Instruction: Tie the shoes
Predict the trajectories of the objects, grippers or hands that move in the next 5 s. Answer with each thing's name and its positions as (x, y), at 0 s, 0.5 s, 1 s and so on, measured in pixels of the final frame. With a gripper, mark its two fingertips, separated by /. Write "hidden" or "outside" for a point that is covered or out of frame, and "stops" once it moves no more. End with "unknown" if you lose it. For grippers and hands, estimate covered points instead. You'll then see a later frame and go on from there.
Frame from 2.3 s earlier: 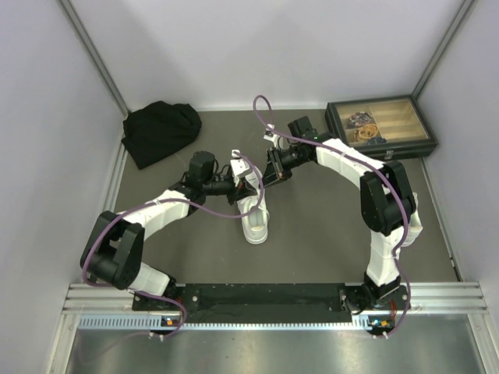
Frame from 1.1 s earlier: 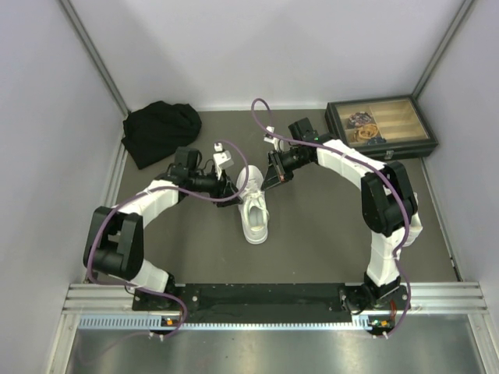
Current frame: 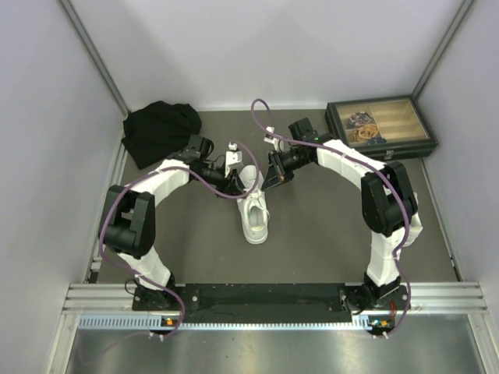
robot's left gripper: (247, 192)/(247, 196) (244, 197)/(244, 197) (240, 199)/(240, 199) (236, 199)/(236, 199) (233, 197)/(233, 197) (231, 195)/(233, 204) (237, 192)/(238, 196) (246, 193)/(247, 198) (246, 194)/(246, 194) (239, 196)/(239, 196) (230, 211)/(230, 211)
robot's right gripper: (262, 190)/(262, 190) (268, 189)/(268, 189) (277, 190)/(277, 190) (287, 190)/(287, 190) (290, 190)/(290, 190) (288, 187)/(288, 187) (286, 187)/(286, 187) (286, 186)/(286, 186) (286, 186)/(286, 186) (282, 187)/(284, 187) (277, 187)/(283, 187)

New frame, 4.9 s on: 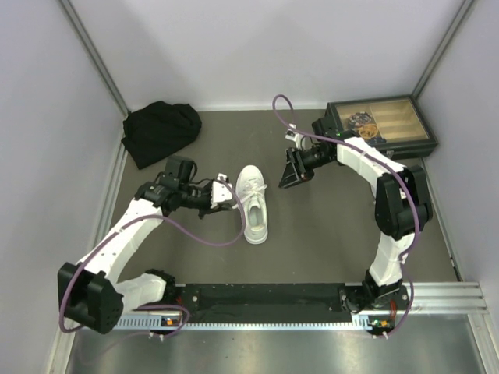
robot's left gripper: (232, 208)/(232, 208) (223, 234)/(223, 237) (226, 200)/(229, 211) (235, 196)/(238, 207) (242, 203)/(242, 203) (259, 215)/(259, 215) (244, 193)/(245, 204) (239, 189)/(241, 197) (246, 185)/(247, 191) (247, 183)/(248, 191) (252, 185)/(252, 195)
robot's right gripper: (279, 187)/(283, 187) (269, 185)/(275, 187) (267, 186)/(272, 187) (256, 185)/(261, 187) (258, 187)/(258, 187) (259, 188)/(259, 188) (260, 188)/(260, 188) (260, 189)/(260, 189) (260, 189)/(260, 189) stops

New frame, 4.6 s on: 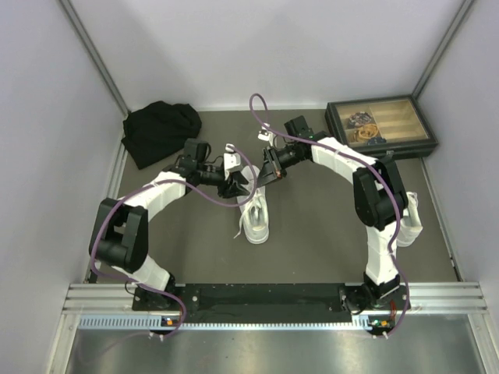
robot's left gripper: (249, 184)/(250, 193) (251, 183)/(252, 194) (254, 180)/(257, 184) (259, 190)/(262, 193) (261, 189)/(262, 190) (261, 189)/(263, 190) (263, 188)/(263, 188) (252, 172)/(252, 172) (242, 163)/(242, 163) (232, 174)/(239, 180) (251, 195)/(257, 200)
robot's right gripper: (254, 187)/(254, 187) (259, 187)/(259, 187) (264, 194)/(264, 194) (265, 193)/(265, 193) (266, 191)/(266, 191) (266, 191)/(266, 191) (266, 191)/(266, 191) (266, 191)/(266, 191) (265, 191)/(265, 191) stops

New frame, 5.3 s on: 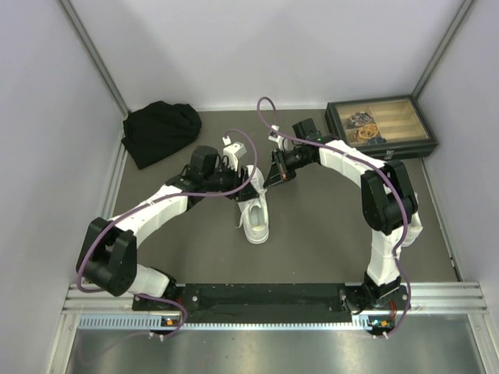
robot's left gripper: (250, 191)/(259, 195) (249, 185)/(258, 192) (254, 188)/(259, 191) (255, 190)/(259, 192) (257, 191)/(257, 191) (249, 190)/(249, 190) (241, 194)/(241, 194) (238, 197)/(238, 197) (236, 198)/(236, 198) (236, 199)/(236, 199) (234, 200)/(237, 203)
robot's right gripper: (264, 187)/(264, 187) (264, 187)/(264, 187) (264, 187)/(264, 187) (264, 188)/(264, 188) (264, 188)/(264, 188) (268, 185)/(268, 185) (273, 186)/(273, 186) (276, 184)/(276, 184) (280, 184)/(280, 184) (282, 182)/(282, 182) (284, 181)/(284, 181)

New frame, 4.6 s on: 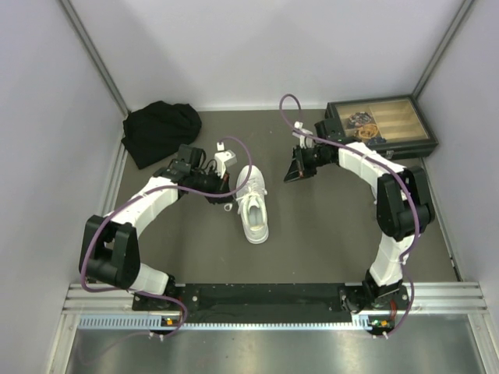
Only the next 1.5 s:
robot's left gripper: (235, 200)/(235, 200) (234, 196)/(240, 202) (216, 144)/(235, 152) (198, 183)/(220, 186)
robot's right gripper: (285, 181)/(285, 181) (281, 181)/(285, 181) (293, 161)/(311, 149) (316, 201)/(335, 196)

